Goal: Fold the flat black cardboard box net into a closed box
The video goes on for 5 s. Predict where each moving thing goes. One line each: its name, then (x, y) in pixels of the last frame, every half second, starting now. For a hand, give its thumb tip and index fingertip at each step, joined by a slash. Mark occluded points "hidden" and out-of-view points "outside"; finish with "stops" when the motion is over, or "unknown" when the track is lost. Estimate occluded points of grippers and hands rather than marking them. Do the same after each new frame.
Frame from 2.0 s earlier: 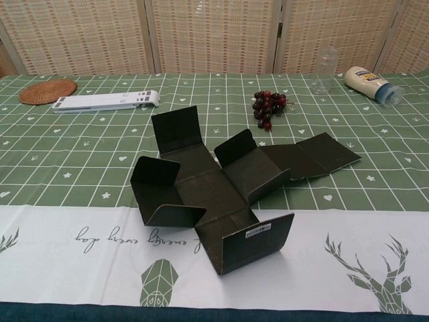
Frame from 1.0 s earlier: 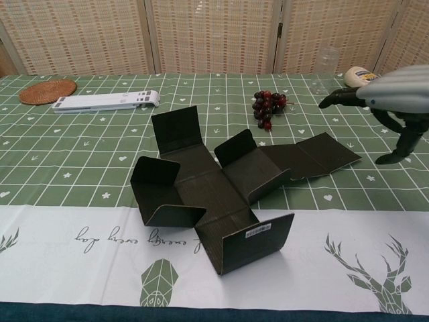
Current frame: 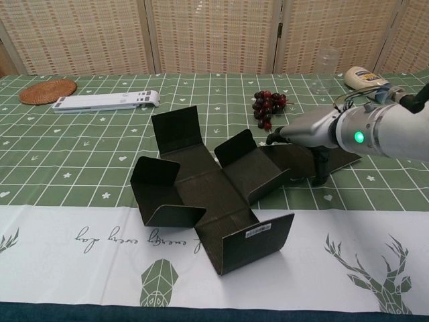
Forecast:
black cardboard box: (227, 188) (226, 188) (224, 189) (217, 184) (211, 183) (205, 181) (197, 179) (192, 177) (184, 183) (174, 187) (164, 191)
left robot hand: outside outside outside outside (23, 184)/(51, 126) (67, 197)/(92, 123) (114, 195)/(125, 120) (129, 191)/(131, 123) (132, 194)/(134, 135) (135, 199)/(142, 142) (138, 207)/(142, 150)
right robot hand: (313, 184)/(267, 143) (305, 185)/(260, 145) (298, 181)/(259, 145) (291, 173)/(254, 135) (286, 170)/(251, 135) (278, 167)/(244, 131) (265, 161)/(229, 126) (244, 154)/(204, 123) (226, 150)/(180, 127) (211, 152)/(161, 131) (200, 154)/(146, 136)

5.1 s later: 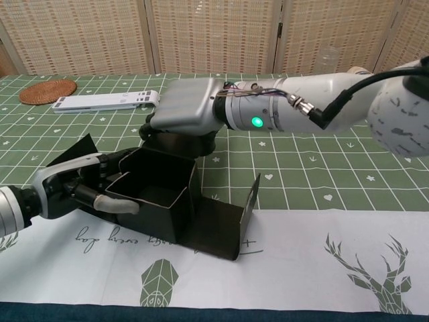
black cardboard box: (162, 192) (157, 195) (162, 194) (165, 186) (156, 171) (131, 136) (123, 116) (125, 120) (126, 138) (129, 159) (132, 176)
left robot hand: (138, 209)/(142, 152) (139, 216)/(136, 162) (140, 214)/(139, 166) (141, 210)/(141, 162) (130, 196)/(132, 151) (104, 154)/(109, 122) (91, 120)/(101, 101) (94, 126)/(106, 103) (100, 158)/(114, 119) (106, 190)/(123, 137) (113, 214)/(128, 155)
right robot hand: (198, 154)/(143, 137) (193, 157)/(136, 142) (192, 158)/(127, 138) (192, 153)/(126, 123) (200, 130)/(139, 81) (243, 110)/(190, 38) (251, 126)/(202, 38) (209, 135)/(156, 43) (184, 150)/(125, 69) (178, 175)/(116, 108) (171, 192)/(114, 140)

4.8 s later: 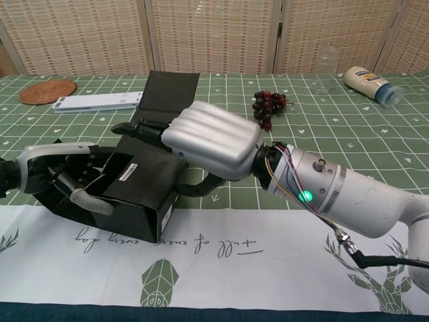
black cardboard box: (131, 174) (133, 180) (135, 183) (136, 184) (137, 185) (136, 183) (136, 182) (140, 176) (139, 158) (147, 156) (151, 157)
left robot hand: (112, 211)/(127, 152) (115, 219)/(129, 160) (115, 221)/(131, 159) (115, 223)/(134, 158) (116, 223)/(135, 157) (116, 221)/(135, 156) (117, 219)/(135, 155) (120, 213)/(139, 149) (113, 197)/(128, 135) (106, 194)/(127, 134) (102, 190)/(129, 128)
right robot hand: (174, 188)/(112, 129) (167, 197)/(117, 155) (165, 200)/(118, 165) (164, 204)/(118, 174) (164, 207)/(118, 181) (165, 207)/(127, 185) (166, 206)/(135, 187) (178, 197)/(137, 174) (205, 177)/(144, 129) (237, 177)/(185, 112) (251, 182)/(212, 111)

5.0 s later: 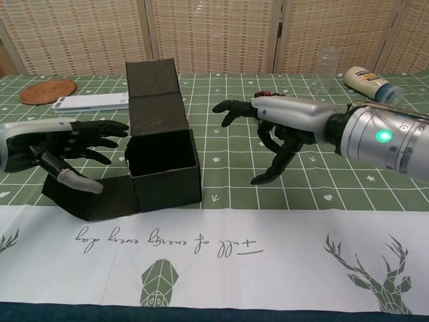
black cardboard box: (151, 157) (151, 158) (151, 158) (151, 157) (169, 123) (191, 76) (189, 78) (182, 98) (179, 115) (177, 136) (181, 150)
left robot hand: (102, 189)/(129, 127) (97, 169)/(118, 107) (89, 156)/(109, 92) (80, 147)/(97, 82) (59, 117)/(57, 39) (50, 125)/(43, 46) (57, 122)/(46, 44) (104, 124)/(99, 44) (122, 133)/(123, 52) (135, 154)/(143, 79) (145, 181)/(165, 131)
right robot hand: (251, 182)/(213, 111) (227, 187)/(209, 123) (198, 192)/(193, 132) (185, 195)/(186, 135) (197, 160)/(209, 113) (219, 119)/(240, 77) (216, 122)/(238, 80) (205, 143)/(224, 97) (199, 162)/(215, 113) (196, 182)/(207, 131) (198, 195)/(205, 144)

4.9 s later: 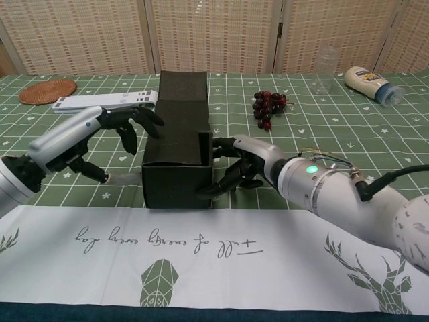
black cardboard box: (180, 149) (183, 152) (188, 152) (192, 151) (192, 149) (190, 149) (186, 146) (181, 147) (177, 149) stops
left robot hand: (143, 179)/(163, 124) (149, 186)/(172, 149) (155, 185)/(176, 151) (160, 184)/(177, 154) (160, 183)/(173, 160) (156, 182)/(168, 160) (137, 184)/(167, 124) (117, 174)/(147, 92) (109, 162)/(122, 83) (107, 179)/(113, 117) (132, 191)/(137, 136)
right robot hand: (196, 194)/(204, 143) (201, 199)/(207, 146) (206, 200)/(212, 143) (209, 202)/(215, 140) (207, 203)/(215, 141) (204, 203)/(212, 141) (203, 195)/(211, 134) (200, 195)/(206, 132) (212, 176)/(215, 109) (246, 113)/(251, 44) (267, 99)/(271, 30)

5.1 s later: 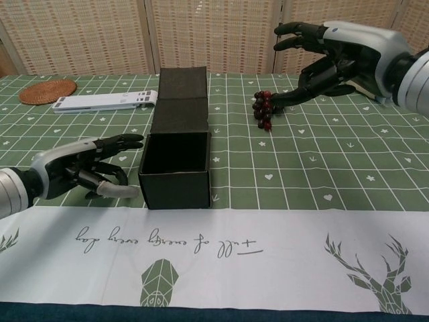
black cardboard box: (177, 149) (181, 148) (181, 139) (178, 120) (206, 122) (206, 126) (194, 144) (179, 153) (168, 154) (168, 157) (168, 158)
left robot hand: (139, 192)/(143, 138) (156, 185)/(154, 135) (163, 172)/(156, 126) (152, 150)/(150, 102) (169, 153)/(172, 98) (177, 162)/(179, 105) (172, 167)/(166, 114) (154, 167)/(152, 115) (137, 170)/(139, 115) (116, 175)/(117, 117) (82, 164)/(86, 105)
right robot hand: (270, 100)/(274, 31) (278, 100)/(282, 33) (282, 107)/(287, 44) (264, 118)/(276, 66) (236, 101)/(239, 59) (207, 81)/(196, 35) (175, 104)/(170, 47) (170, 131)/(158, 66) (178, 150)/(153, 81) (181, 161)/(152, 93) (188, 164)/(156, 105)

